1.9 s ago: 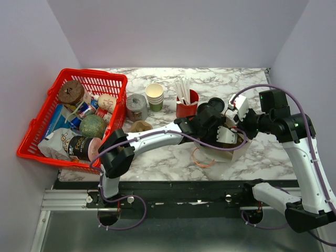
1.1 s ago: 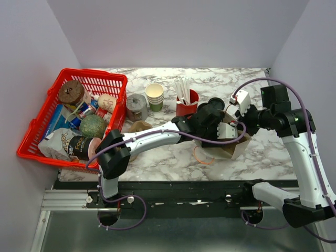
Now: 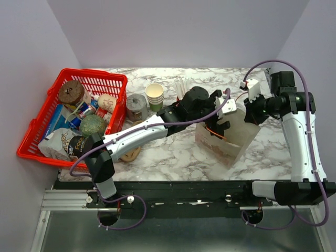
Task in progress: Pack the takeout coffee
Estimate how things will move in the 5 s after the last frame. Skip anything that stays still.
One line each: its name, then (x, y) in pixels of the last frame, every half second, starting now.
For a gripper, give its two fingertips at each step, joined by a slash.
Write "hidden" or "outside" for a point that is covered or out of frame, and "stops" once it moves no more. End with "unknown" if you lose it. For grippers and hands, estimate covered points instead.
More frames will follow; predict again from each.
paper bag with orange handles: (227, 134) (242, 127) (250, 124) (260, 114) (258, 118) (257, 124) (260, 133) (263, 134) (264, 136) (262, 136) (256, 134)
coffee cup with black lid: hidden (234, 126) (240, 123) (257, 111) hidden hidden hidden (266, 135) (268, 137) (265, 137) (257, 133)
robot's left gripper: (224, 108)/(229, 127) (223, 77)/(233, 95) (191, 91)/(199, 107) (188, 94)/(195, 109) (190, 93)/(197, 108) (191, 94)/(198, 108) (192, 95)/(198, 109) (193, 96)/(199, 110) (194, 94)/(200, 108) (201, 92)/(208, 105) (249, 89)/(256, 103)
robot's right gripper: (246, 120)/(246, 120) (261, 115)/(261, 115) (260, 112)/(270, 107) (257, 109)/(273, 101) (256, 108)/(272, 100) (258, 115)/(274, 110) (263, 129)/(276, 125) (269, 124)/(282, 121) (275, 130)/(277, 130) (275, 130)/(275, 130) (268, 123)/(268, 123)

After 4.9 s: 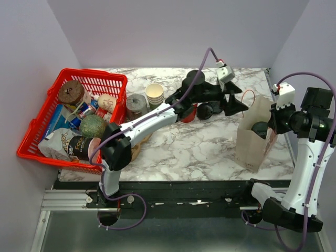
paper bag with orange handles: (256, 134) (255, 133) (255, 133) (253, 129) (246, 123) (241, 119) (237, 123) (236, 129) (235, 125) (231, 124) (229, 123)
coffee cup with black lid: (257, 133) (256, 132) (256, 132) (254, 128) (244, 123) (238, 119) (236, 120) (237, 123) (238, 127) (234, 125) (232, 125)
robot's left gripper: (241, 90)/(247, 105) (244, 87)/(250, 94) (243, 88)/(248, 93) (239, 95)/(239, 95) (234, 88)/(234, 88) (234, 90)/(234, 90) (234, 90)/(234, 90) (234, 92)/(234, 92) (230, 88)/(230, 88) (227, 85)/(227, 85) (224, 81)/(229, 86)
robot's right gripper: (269, 124)/(269, 124) (266, 123)/(266, 123) (265, 123)/(265, 123) (266, 115)/(266, 115) (255, 120)/(273, 112) (254, 126)/(270, 118) (251, 138)/(266, 129) (245, 147)/(258, 133) (247, 141)/(262, 124) (246, 141)/(261, 125) (245, 127)/(262, 112)

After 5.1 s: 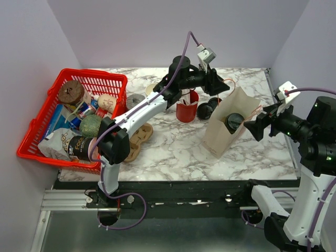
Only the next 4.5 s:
white wrapped straw: (187, 96) (187, 96) hidden hidden (190, 97) (195, 91) (210, 95) (221, 106) (221, 124) (223, 124)
robot's left gripper: (223, 79)/(229, 86) (195, 69)/(200, 80) (193, 99)/(194, 108) (199, 105)/(199, 106) (200, 96)/(200, 96) (202, 68)/(202, 68) (209, 72)/(209, 72) (225, 84)/(225, 84) (223, 89)/(224, 96) (196, 61)/(204, 74)
robot's right gripper: (245, 122)/(263, 108) (249, 98)/(269, 89) (248, 96)/(267, 87) (246, 100)/(265, 91) (245, 99)/(263, 91) (245, 96)/(263, 88) (253, 90)/(274, 86) (254, 89)/(276, 86) (253, 89)/(274, 85) (258, 84)/(280, 84)

